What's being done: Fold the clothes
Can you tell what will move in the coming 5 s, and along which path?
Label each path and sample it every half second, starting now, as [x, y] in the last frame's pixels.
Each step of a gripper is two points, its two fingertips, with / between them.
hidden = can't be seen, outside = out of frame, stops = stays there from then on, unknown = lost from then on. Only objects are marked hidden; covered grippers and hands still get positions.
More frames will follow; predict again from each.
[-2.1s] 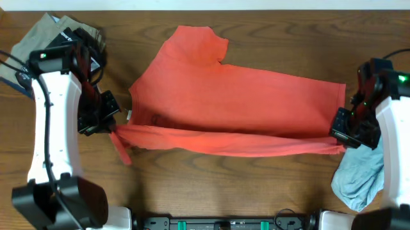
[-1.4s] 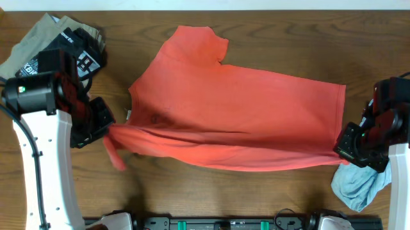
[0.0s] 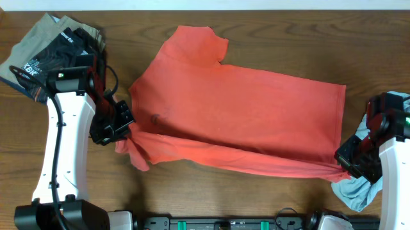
red T-shirt: [228, 111] [228, 111] [228, 112] [227, 112] [227, 112] [228, 109] [230, 106] [231, 103] stops
robot's left gripper: [128, 136]/[129, 136] [130, 120]/[131, 120] [133, 115]/[134, 115] [124, 114]/[141, 104] [122, 93]/[139, 83] [137, 102]/[154, 94] [136, 113]/[155, 104] [135, 119]/[155, 110] [140, 122]/[160, 114] stops
robot's right gripper: [347, 171]/[347, 171] [339, 160]/[339, 160] [333, 158]/[333, 158] [335, 122]/[344, 129] [331, 122]/[336, 125] [328, 125]/[331, 126] [329, 94]/[336, 98] [330, 113]/[345, 122] [329, 135]/[345, 143] [330, 136]/[339, 142] [334, 128]/[334, 128]

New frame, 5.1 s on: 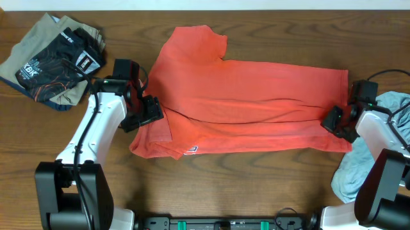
robot's left gripper: [140, 124]/[160, 116] [140, 124]/[160, 116] [140, 124]/[160, 116] [140, 124]/[160, 117] [140, 124]/[160, 116] [142, 121]/[162, 114] [166, 122]/[186, 122] [181, 130]/[200, 137] [187, 142]/[203, 151] [187, 144]/[200, 151] [191, 145]/[192, 145]
robot's right gripper: [331, 126]/[331, 126] [335, 96]/[343, 102] [335, 100]/[335, 100] [338, 90]/[338, 90] [329, 74]/[344, 83] [326, 89]/[350, 101] [330, 121]/[334, 123] [333, 134]/[335, 135] [336, 135]/[339, 136] stops

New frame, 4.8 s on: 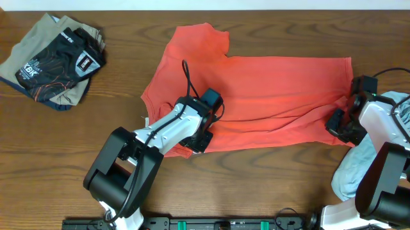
robot's left gripper: [190, 144]/[195, 147] [193, 139]/[194, 140] [190, 119]/[191, 119] [187, 97]/[196, 99] [174, 93]/[187, 95] [182, 105]/[194, 106] [189, 117]/[200, 119] stops
robot's right gripper: [337, 135]/[339, 136] [338, 134]/[339, 136] [335, 137]/[336, 138] [335, 138]/[336, 139] [342, 120]/[346, 123] [344, 103]/[354, 108] [345, 102]/[354, 106] [352, 106]/[352, 106] [341, 103]/[346, 106] [352, 112]/[352, 112] [358, 102]/[365, 107]

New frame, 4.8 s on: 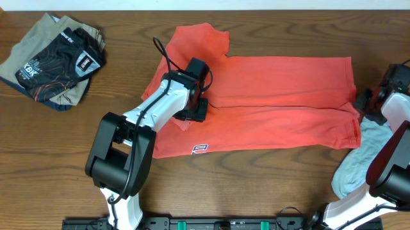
robot's left gripper: [188, 116]/[199, 117] [188, 116]/[199, 117] [188, 116]/[199, 117] [188, 116]/[199, 117] [187, 115]/[198, 117] [157, 96]/[170, 94] [163, 113]/[178, 109] [174, 117]/[178, 116] [157, 132]/[161, 130] [161, 126]/[172, 119] [174, 119]/[188, 117]
robot's right gripper: [365, 107]/[368, 109] [352, 118]/[352, 118] [347, 125]/[354, 129] [352, 115]/[360, 120] [356, 123]/[356, 123] [355, 96]/[361, 100] [326, 110]/[334, 115] [321, 120]/[328, 123] [328, 128]/[335, 131] [329, 128]/[336, 131] [332, 118]/[339, 120]

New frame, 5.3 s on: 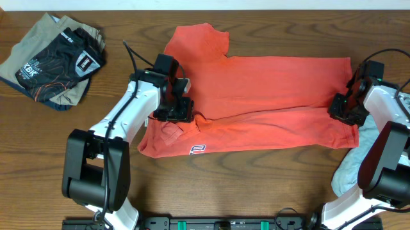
robot's left gripper: [177, 118]/[193, 119] [190, 120]/[204, 123] [191, 111]/[191, 112] [182, 92]/[198, 96] [145, 42]/[167, 42] [159, 42]/[179, 42] [167, 52]/[186, 53] [171, 46]/[187, 47] [176, 47]/[182, 47] [169, 49]/[169, 49] [169, 65]/[170, 65]
robot's right gripper: [333, 116]/[340, 118] [334, 118]/[340, 121] [334, 120]/[339, 122] [332, 122]/[339, 125] [331, 90]/[354, 102] [316, 93]/[337, 105] [314, 95]/[335, 106] [315, 95]/[335, 106] [315, 96]/[334, 107] [326, 81]/[347, 90] [326, 58]/[347, 66]

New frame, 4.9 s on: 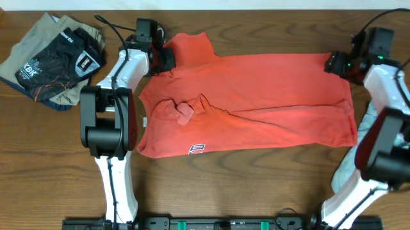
red T-shirt: [237, 99] [237, 99] [237, 99] [238, 104] [239, 118] [239, 125] stops
robot's left gripper: [169, 64]/[170, 64] [169, 66]/[170, 66] [169, 65]/[170, 64] [165, 53]/[166, 53] [159, 77]/[160, 76] [157, 105]/[158, 104] [152, 125]/[160, 122] [150, 116]/[162, 112] [164, 87]/[178, 85] [176, 95]/[188, 94] [192, 91]/[204, 91]
robot's right gripper: [327, 61]/[347, 69] [327, 49]/[347, 57] [339, 56]/[339, 56] [351, 65]/[351, 65] [367, 94]/[367, 94] [364, 110]/[364, 110] [365, 115]/[368, 116] [364, 114]/[372, 117] [348, 116]/[365, 123] stops

